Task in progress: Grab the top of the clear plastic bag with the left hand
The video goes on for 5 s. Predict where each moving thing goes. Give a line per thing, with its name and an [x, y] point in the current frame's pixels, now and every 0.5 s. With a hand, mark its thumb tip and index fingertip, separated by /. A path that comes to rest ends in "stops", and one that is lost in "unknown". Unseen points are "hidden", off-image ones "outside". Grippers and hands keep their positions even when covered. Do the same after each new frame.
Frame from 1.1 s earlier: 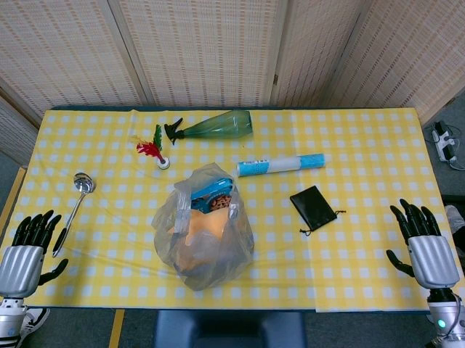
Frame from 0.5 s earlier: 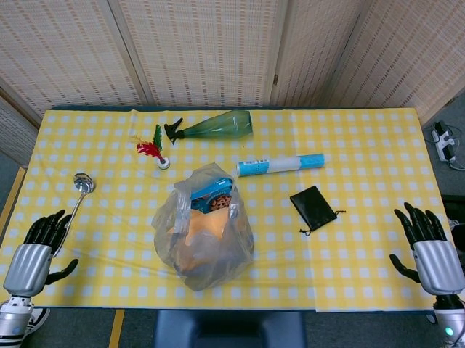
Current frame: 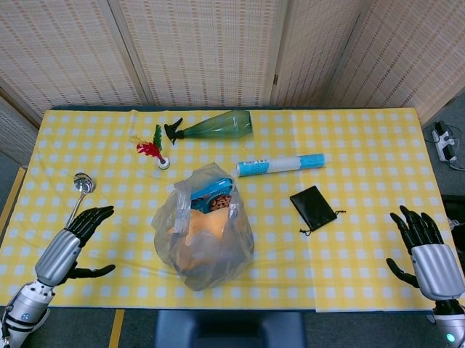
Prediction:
left robot hand: [115, 266]/[113, 211] [137, 259]/[143, 204] [159, 259]/[171, 208] [182, 265]/[201, 220] [200, 268]/[220, 221] [214, 268]/[239, 219] [227, 268]/[253, 217] [239, 272]/[267, 222] [243, 272]/[267, 238] [233, 251]/[244, 242] [217, 217]/[210, 224]
right robot hand: [387, 259]/[391, 213] [388, 258]/[392, 212] [390, 260]/[395, 214] [393, 264]/[399, 216] [396, 263]/[404, 215] [399, 261]/[408, 213] [404, 260]/[414, 213] [408, 262]/[420, 213] [411, 262]/[424, 214] [411, 262]/[423, 214] [404, 261]/[414, 214]

